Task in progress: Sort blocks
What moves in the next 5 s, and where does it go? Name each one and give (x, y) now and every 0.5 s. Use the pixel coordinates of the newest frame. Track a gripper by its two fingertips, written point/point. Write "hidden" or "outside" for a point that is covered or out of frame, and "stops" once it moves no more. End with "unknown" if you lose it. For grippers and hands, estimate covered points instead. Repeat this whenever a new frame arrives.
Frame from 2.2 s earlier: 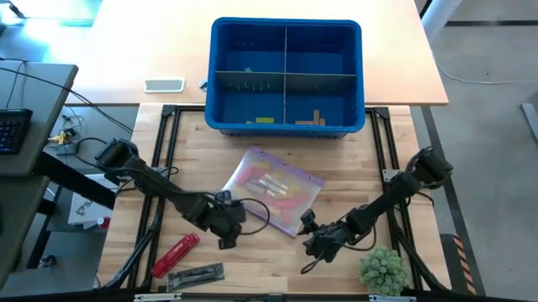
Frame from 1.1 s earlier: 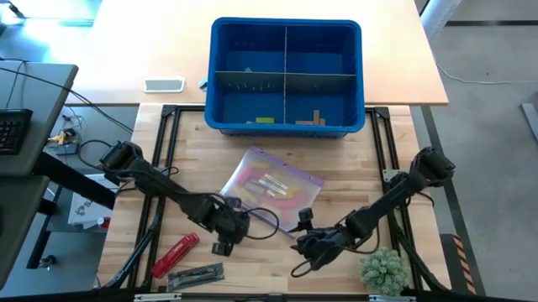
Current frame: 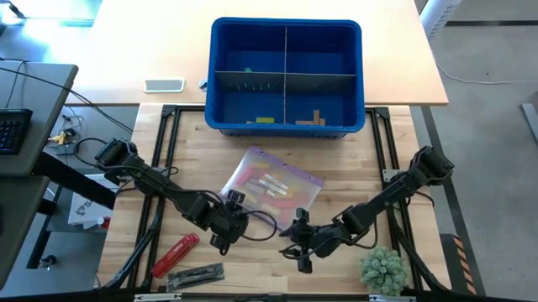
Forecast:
robot's left gripper: (243, 217)/(240, 225) (240, 223)/(238, 232) (246, 228)/(245, 237) (248, 227)/(247, 236) (248, 225)/(247, 234) (252, 213)/(252, 221) (240, 211)/(239, 220) (240, 210)/(239, 219) (244, 213)/(244, 221) (246, 210)/(245, 218) (259, 210)/(256, 218)
robot's right gripper: (280, 251)/(280, 237) (282, 257)/(279, 242) (294, 272)/(289, 258) (290, 268)/(286, 254) (286, 256)/(284, 242) (276, 231)/(275, 218) (294, 237)/(289, 225) (297, 240)/(292, 229) (292, 236)/(289, 230) (289, 227)/(289, 226) (281, 224)/(281, 224)

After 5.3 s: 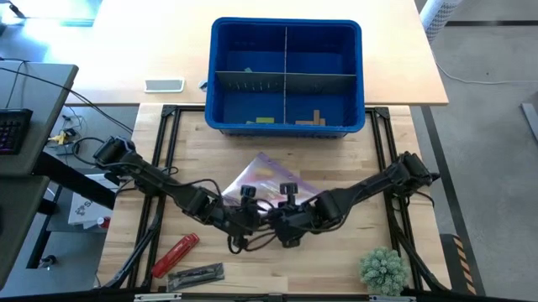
robot's left gripper: (268, 212)/(266, 222) (273, 196)/(273, 208) (262, 201)/(262, 201) (256, 195)/(256, 195) (258, 190)/(258, 190) (257, 191)/(257, 191) (241, 180)/(241, 186) (221, 166)/(223, 177) (217, 164)/(219, 175) (218, 186)/(220, 196) (225, 184)/(228, 193)
robot's right gripper: (274, 213)/(274, 213) (268, 208)/(268, 208) (269, 202)/(270, 199) (266, 208)/(267, 193) (260, 204)/(263, 189) (263, 193)/(264, 188) (265, 192)/(265, 192) (261, 186)/(261, 186) stops

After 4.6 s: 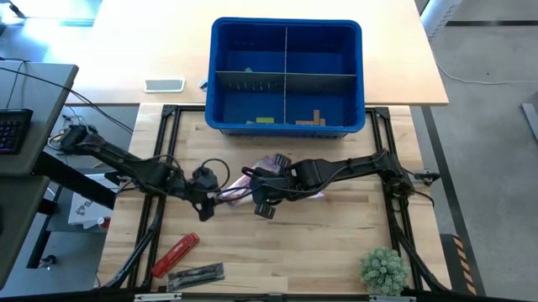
translucent purple zipper pouch with blocks: (270, 183) (272, 182) (274, 181) (264, 178) (254, 174) (245, 170) (243, 173) (241, 176) (239, 179) stops
robot's left gripper: (221, 192)/(223, 201) (225, 183)/(228, 192) (230, 188)/(233, 196) (237, 184)/(238, 188) (237, 189)/(237, 189) (217, 152)/(217, 152) (206, 157)/(206, 157) (201, 177)/(201, 177) (192, 200)/(197, 203) (196, 200)/(204, 202) (199, 202)/(206, 205)
robot's right gripper: (260, 184)/(260, 184) (260, 184)/(260, 184) (260, 185)/(260, 185) (258, 186)/(258, 186) (263, 185)/(263, 185) (261, 167)/(261, 167) (261, 181)/(261, 181) (266, 182)/(266, 182) (258, 185)/(259, 182) stops

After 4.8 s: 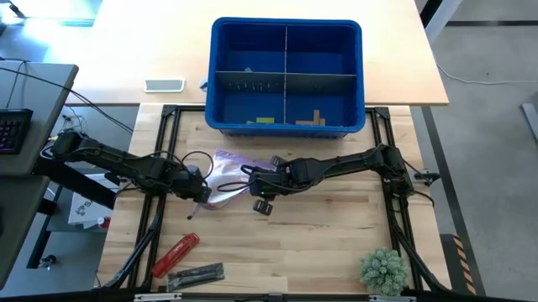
translucent purple zipper pouch with blocks: (239, 180) (241, 183) (251, 196) (249, 193) (246, 193) (246, 200) (247, 203) (248, 200) (249, 198) (247, 199) (245, 200)
robot's left gripper: (197, 198)/(204, 200) (205, 204)/(209, 206) (219, 206)/(219, 206) (222, 179)/(222, 179) (221, 176)/(221, 176) (220, 183)/(220, 183) (218, 187)/(218, 187) (218, 186)/(218, 186) (217, 189)/(217, 189) (213, 200)/(213, 200) (207, 210)/(207, 210)
robot's right gripper: (259, 188)/(261, 184) (259, 188)/(260, 184) (264, 184)/(265, 180) (271, 195)/(271, 191) (278, 216)/(278, 212) (261, 213)/(262, 207) (260, 221)/(260, 215) (276, 221)/(274, 211) (289, 209)/(289, 199) (287, 190)/(288, 187) (284, 192)/(284, 192)

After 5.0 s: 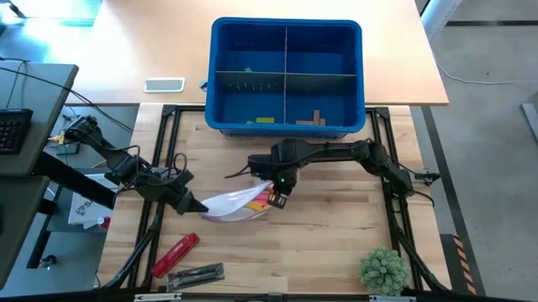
translucent purple zipper pouch with blocks: (245, 200) (250, 194) (249, 194) (255, 204) (258, 203) (259, 197) (258, 193) (250, 186) (247, 183) (250, 185) (252, 190)
robot's left gripper: (207, 210)/(207, 210) (203, 192)/(203, 195) (198, 191)/(198, 195) (211, 191)/(209, 199) (264, 215)/(262, 225) (280, 220)/(278, 228) (262, 224)/(258, 233) (247, 215)/(240, 223) (236, 213)/(228, 219) (236, 205)/(236, 205) (236, 204)/(236, 204)
robot's right gripper: (284, 192)/(284, 192) (284, 190)/(284, 190) (283, 187)/(283, 187) (283, 183)/(283, 183) (278, 174)/(278, 174) (277, 169)/(277, 169) (277, 170)/(277, 170) (278, 170)/(278, 170) (278, 170)/(278, 170) (280, 177)/(280, 177) (281, 177)/(281, 177)

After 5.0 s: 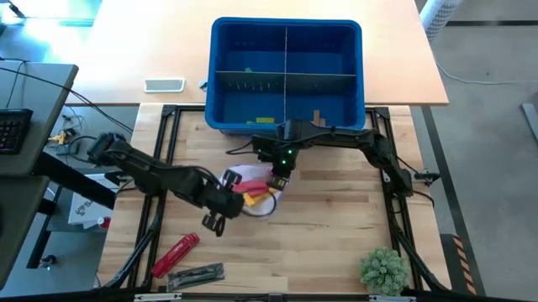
robot's left gripper: (236, 204)/(236, 204) (234, 195)/(234, 195) (233, 194)/(233, 194) (232, 195)/(232, 195) (232, 196)/(232, 196) (231, 194)/(231, 194) (231, 195)/(231, 195) (225, 193)/(225, 193) stops
robot's right gripper: (281, 177)/(281, 177) (283, 177)/(286, 171) (274, 190)/(276, 182) (249, 249)/(249, 239) (230, 269)/(230, 261) (248, 231)/(250, 221) (299, 124)/(307, 119) (312, 84)/(319, 81) (304, 104)/(311, 102) (307, 126)/(314, 123) (313, 105)/(319, 102)

